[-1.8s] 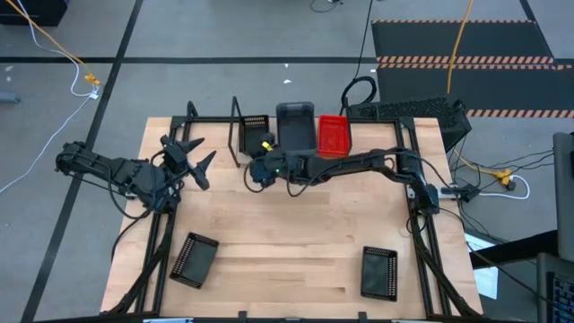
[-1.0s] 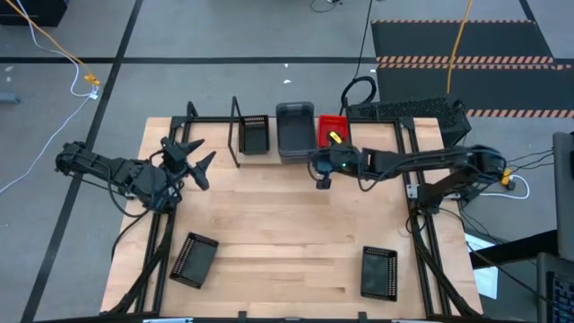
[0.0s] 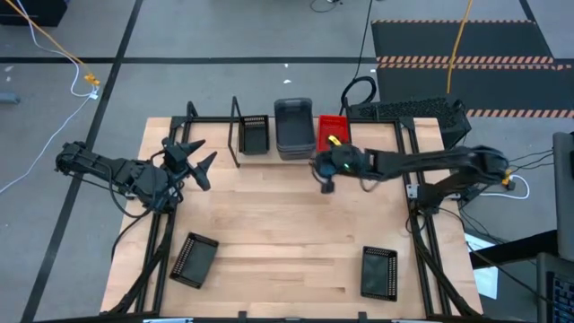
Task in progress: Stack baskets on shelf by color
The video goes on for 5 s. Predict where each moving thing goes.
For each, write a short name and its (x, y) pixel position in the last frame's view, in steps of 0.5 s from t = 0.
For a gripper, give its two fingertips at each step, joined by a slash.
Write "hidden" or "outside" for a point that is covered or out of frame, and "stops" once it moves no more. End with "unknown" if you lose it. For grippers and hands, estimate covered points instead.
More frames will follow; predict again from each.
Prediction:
black plastic basket: (379, 274) (379, 274) (379, 274) (379, 274) (370, 274) (331, 287) (273, 203) (251, 134) (252, 124) (251, 123) (253, 128)
robot's left gripper: (206, 141)/(217, 152) (210, 143)/(220, 153) (245, 156)/(254, 170) (257, 167)/(264, 181) (259, 171)/(265, 185) (241, 155)/(250, 168) (214, 138)/(227, 149) (204, 135)/(218, 144) (201, 133)/(215, 144) (197, 129)/(211, 139) (196, 127)/(210, 136)
robot's right gripper: (307, 160)/(307, 157) (344, 244)/(342, 235) (378, 293)/(376, 282) (392, 311)/(388, 300) (385, 300)/(384, 298) (359, 298)/(358, 298) (286, 211)/(286, 211) (267, 133)/(267, 133) (266, 135)/(266, 135) (260, 140)/(260, 140) (264, 142)/(264, 142)

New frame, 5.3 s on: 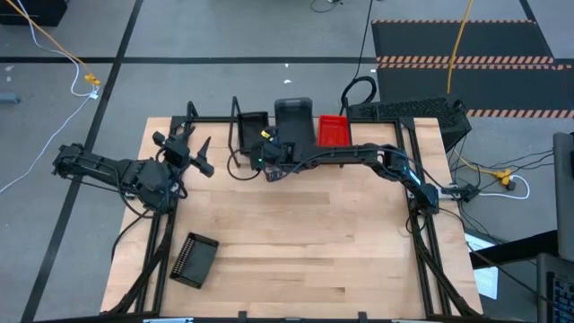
black plastic basket: (195, 260) (195, 260) (195, 260) (195, 260) (195, 260) (195, 260) (195, 260) (194, 260) (201, 262) (233, 263) (250, 253)
robot's left gripper: (196, 127)/(210, 136) (196, 127)/(210, 137) (196, 128)/(210, 138) (216, 150)/(225, 162) (230, 211)/(237, 221) (225, 257)/(229, 262) (204, 254)/(207, 257) (180, 238)/(190, 244) (191, 241)/(192, 241) (240, 241)/(240, 241) (261, 230)/(261, 230)
robot's right gripper: (263, 148)/(263, 147) (261, 151)/(261, 147) (258, 165)/(258, 158) (249, 214)/(246, 206) (252, 235)/(248, 228) (278, 212)/(276, 203) (308, 193)/(307, 183) (299, 196)/(298, 187) (300, 198)/(298, 189) (287, 239)/(283, 233) (277, 251)/(272, 249)

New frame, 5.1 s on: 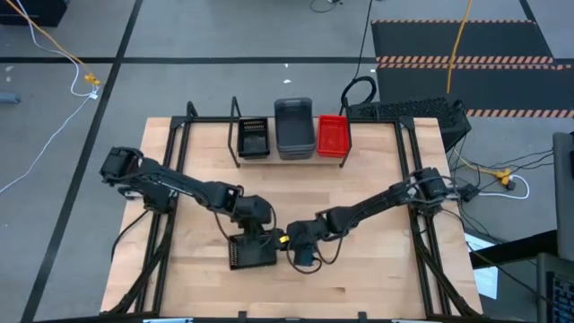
black plastic basket: (253, 251) (251, 251) (252, 243) (255, 242) (257, 241) (255, 241) (253, 240) (257, 194) (260, 135) (253, 123) (254, 132)
robot's left gripper: (262, 232)/(262, 233) (268, 234)/(267, 235) (270, 229)/(269, 234) (271, 223)/(270, 234) (254, 184)/(258, 195) (251, 175)/(256, 187) (249, 170)/(255, 182) (235, 154)/(244, 164) (210, 143)/(220, 152) (206, 145)/(216, 152) (205, 145)/(215, 153)
robot's right gripper: (279, 249)/(273, 248) (280, 248)/(274, 246) (282, 249)/(276, 248) (276, 246)/(271, 243) (279, 243)/(273, 239) (277, 240)/(271, 236) (275, 242)/(270, 238) (269, 222)/(269, 222) (269, 139)/(269, 139) (256, 139)/(256, 139) (259, 149)/(259, 149)

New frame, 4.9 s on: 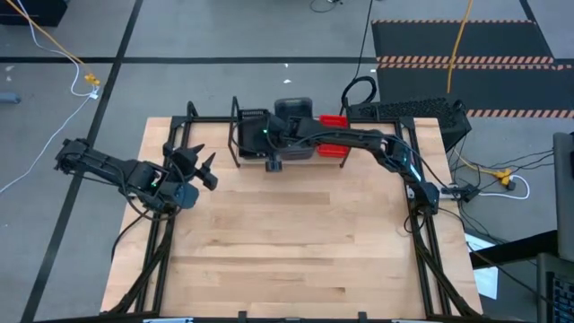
robot's left gripper: (205, 145)/(215, 153) (205, 145)/(215, 153) (205, 146)/(215, 153) (211, 147)/(221, 155) (257, 145)/(262, 152) (262, 143)/(266, 147) (260, 143)/(264, 147) (262, 146)/(265, 151) (255, 157)/(259, 163) (231, 159)/(234, 164) (226, 169)/(228, 174)
robot's right gripper: (259, 146)/(259, 146) (258, 150)/(258, 149) (254, 144)/(254, 136) (293, 148)/(293, 140) (322, 185)/(322, 179) (325, 193)/(325, 189) (326, 194)/(325, 189) (325, 190)/(325, 185) (335, 203)/(333, 198) (366, 198)/(364, 193) (365, 201)/(363, 196)

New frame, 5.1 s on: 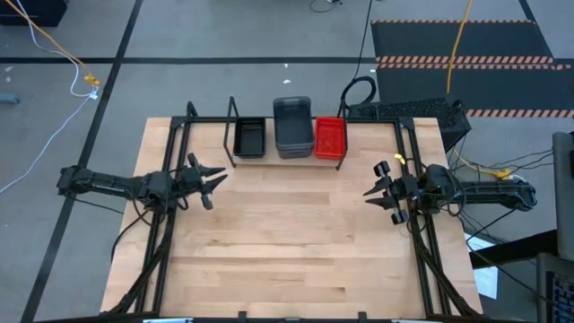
robot's left gripper: (226, 170)/(228, 175) (224, 173)/(225, 179) (227, 181)/(228, 186) (230, 192)/(230, 198) stops

